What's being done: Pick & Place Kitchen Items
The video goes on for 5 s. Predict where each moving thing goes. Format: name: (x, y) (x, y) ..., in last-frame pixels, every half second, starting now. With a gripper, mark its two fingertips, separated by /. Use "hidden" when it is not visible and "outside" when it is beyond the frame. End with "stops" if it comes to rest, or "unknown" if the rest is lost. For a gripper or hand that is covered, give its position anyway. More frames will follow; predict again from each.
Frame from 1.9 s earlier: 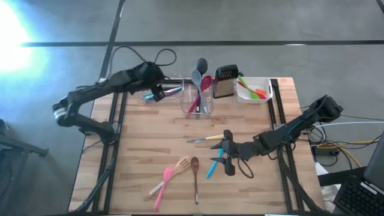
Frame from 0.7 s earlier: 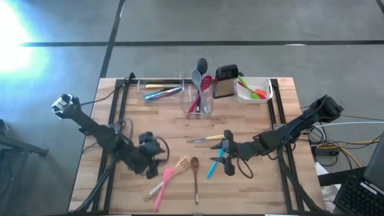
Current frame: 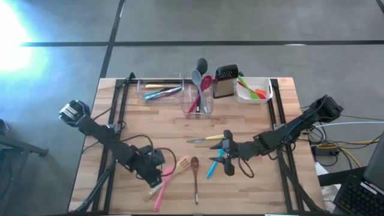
pink silicone spatula: (164, 188) (164, 188) (164, 188) (164, 188) (164, 188) (164, 188) (164, 189) (164, 187) (167, 182) (172, 175) (178, 167)
robot's left gripper: (160, 165)/(162, 172) (162, 169)/(163, 173) (161, 164)/(162, 168) (164, 165)/(165, 168) (166, 168)/(167, 172) (167, 174)/(168, 178) (169, 178)/(170, 180) (171, 177)/(171, 177) (173, 172)/(173, 173) (177, 164)/(177, 164) (179, 157)/(179, 157)
robot's right gripper: (210, 159)/(210, 149) (210, 159)/(210, 149) (210, 159)/(210, 149) (210, 159)/(210, 149) (210, 159)/(210, 149) (210, 159)/(210, 149) (210, 159)/(210, 149) (210, 159)/(210, 149) (210, 159)/(210, 149) (200, 165)/(200, 156) (199, 179)/(198, 169)

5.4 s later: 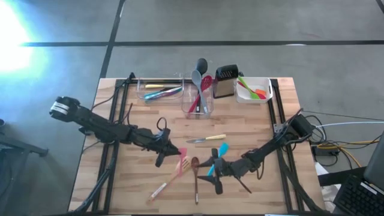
pink silicone spatula: (182, 160) (184, 158) (187, 156) (189, 154) (201, 154) (213, 154) (222, 157) (230, 159) (228, 157) stops
robot's left gripper: (181, 153)/(181, 153) (184, 151)/(184, 151) (186, 149)/(186, 150) (187, 148)/(187, 148) (187, 149)/(186, 151) (189, 142)/(187, 148) (198, 143)/(196, 150) (210, 155)/(206, 162) (216, 155)/(212, 162) (217, 154)/(214, 162) (217, 156)/(216, 157)
robot's right gripper: (197, 177)/(197, 167) (195, 171)/(195, 161) (192, 167)/(192, 158) (185, 164)/(185, 157) (185, 159)/(185, 159) (206, 156)/(206, 155) (223, 161)/(223, 160) (221, 158)/(221, 158) (220, 156)/(220, 155) stops

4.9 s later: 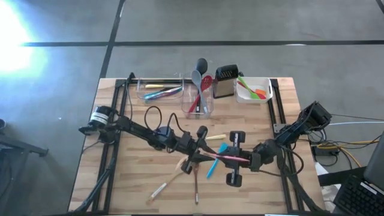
pink silicone spatula: (226, 157) (226, 157) (230, 158) (208, 159) (198, 160) (197, 161) (196, 161) (197, 161) (203, 158) (231, 142) (245, 104)
robot's left gripper: (217, 154)/(215, 159) (217, 156)/(217, 158) (216, 156)/(216, 157) (195, 152)/(194, 153) (180, 158)/(180, 159) (185, 157)/(184, 158) (184, 157)/(184, 158) (184, 156)/(184, 157) (186, 148)/(184, 157) (191, 133)/(191, 144) (186, 132)/(187, 143)
robot's right gripper: (218, 157)/(218, 156) (217, 156)/(217, 155) (221, 158)/(223, 153) (235, 171)/(237, 159) (218, 163)/(218, 152) (202, 163)/(202, 153) (194, 166)/(194, 157) (192, 159)/(192, 158) (195, 154)/(196, 154) (227, 131)/(227, 131) (248, 100)/(248, 100)

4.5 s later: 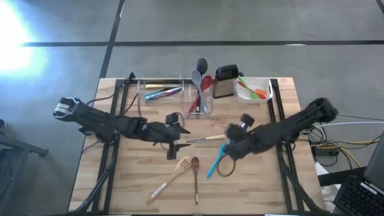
pink silicone spatula: (231, 142) (245, 104) (251, 87) stops
robot's right gripper: (227, 131)/(227, 131) (248, 100)/(248, 100) (251, 80)/(251, 80) (250, 77)/(250, 77) (250, 78)/(251, 78) (248, 81)/(248, 81) (247, 83)/(248, 82) (249, 82)/(253, 79) (250, 88)/(253, 85) (243, 110)/(243, 110) (227, 146)/(227, 145)

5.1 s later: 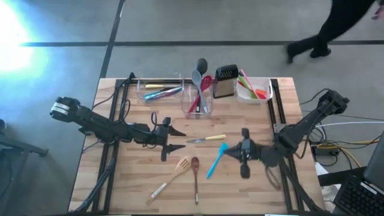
slotted wooden spoon: (171, 178) (171, 178) (171, 178) (171, 178) (171, 178) (171, 178) (171, 178) (170, 175) (168, 172) (166, 169) (170, 156)
robot's left gripper: (186, 135)/(186, 146) (175, 155)/(175, 164) (172, 161)/(175, 170) (172, 164)/(177, 173) (173, 166)/(178, 174) (174, 171)/(179, 177) (171, 167)/(176, 174) (167, 164)/(172, 171) (165, 162)/(170, 168) (169, 162)/(170, 164) (170, 158)/(172, 160)
robot's right gripper: (224, 151)/(224, 151) (221, 163)/(221, 163) (222, 159)/(222, 159) (224, 156)/(224, 156) (226, 158)/(227, 158) stops

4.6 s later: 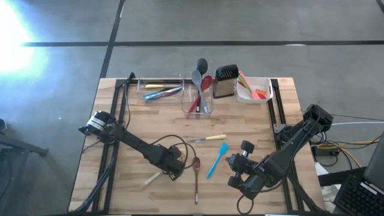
slotted wooden spoon: (166, 169) (171, 152) (177, 136) (183, 120) (189, 106) (195, 91) (198, 83) stops
robot's left gripper: (168, 161)/(170, 164) (171, 156)/(173, 159) (176, 147)/(178, 149) (190, 107)/(192, 110) (192, 70)/(194, 71) (198, 74)/(200, 76) (198, 82)/(200, 83) (195, 80)/(199, 83) (196, 77)/(203, 83) (193, 90)/(199, 101) (182, 128)/(187, 141)
robot's right gripper: (227, 159)/(227, 159) (227, 159)/(227, 159) (227, 159)/(227, 159) (227, 159)/(227, 159) (227, 153)/(227, 153) (227, 149)/(227, 149) (229, 147)/(229, 146) stops

